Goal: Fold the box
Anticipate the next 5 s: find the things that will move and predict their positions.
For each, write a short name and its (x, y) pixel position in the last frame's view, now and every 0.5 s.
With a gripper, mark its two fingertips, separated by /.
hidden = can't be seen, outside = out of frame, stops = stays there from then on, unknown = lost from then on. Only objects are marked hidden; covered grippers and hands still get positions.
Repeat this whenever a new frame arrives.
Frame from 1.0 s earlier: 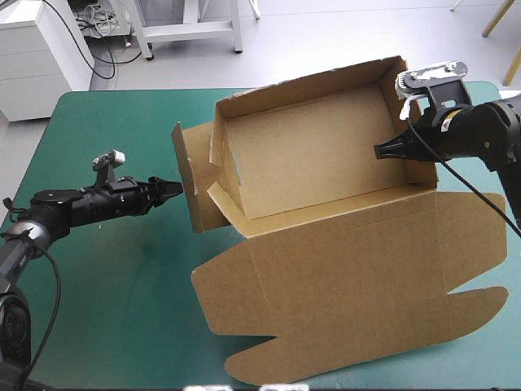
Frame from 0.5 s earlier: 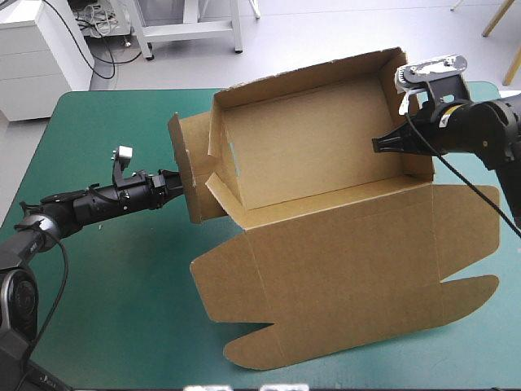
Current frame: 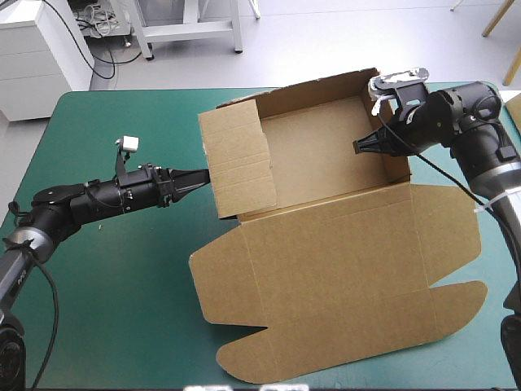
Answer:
brown cardboard box: (329, 231) (319, 231) (305, 235) (285, 241) (276, 250) (277, 257) (280, 254) (287, 248) stops
left gripper: (211, 173)/(211, 178) (214, 167)/(214, 173) (221, 164)/(221, 169) (200, 166)/(200, 170) (194, 165)/(198, 168) (202, 166)/(207, 168) (209, 167)/(214, 168) (209, 165)/(215, 167) (200, 165)/(209, 172) (187, 166)/(199, 180) (174, 167)/(189, 188)
right gripper: (383, 139)/(390, 138) (371, 140)/(379, 138) (354, 144)/(361, 143) (336, 150)/(344, 148) (328, 160)/(335, 158) (328, 165)/(335, 165) (331, 164)/(338, 163) (329, 154)/(337, 152) (328, 147)/(340, 144) (329, 143)/(347, 140) (330, 139)/(353, 135)

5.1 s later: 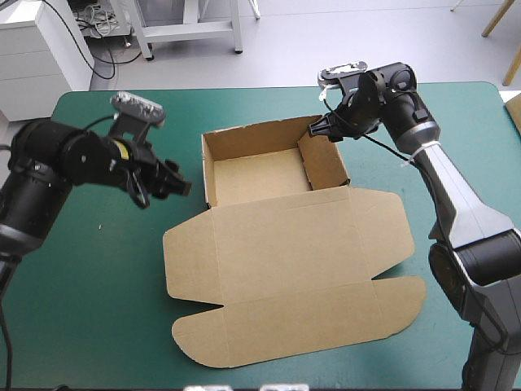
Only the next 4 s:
brown cardboard box: (290, 246) (290, 246) (350, 235) (412, 224) (461, 216) (461, 219) stops
left gripper: (173, 167)/(187, 189) (145, 269)/(160, 302) (139, 278)/(154, 315) (133, 285)/(149, 327) (129, 291)/(145, 336) stops
right gripper: (330, 138)/(354, 134) (325, 164)/(341, 159) (394, 166)/(405, 164) (465, 168)/(470, 168) (518, 168)/(519, 170) (502, 164)/(516, 167) (486, 159)/(513, 163) (458, 220)/(493, 228) (448, 277)/(488, 282)

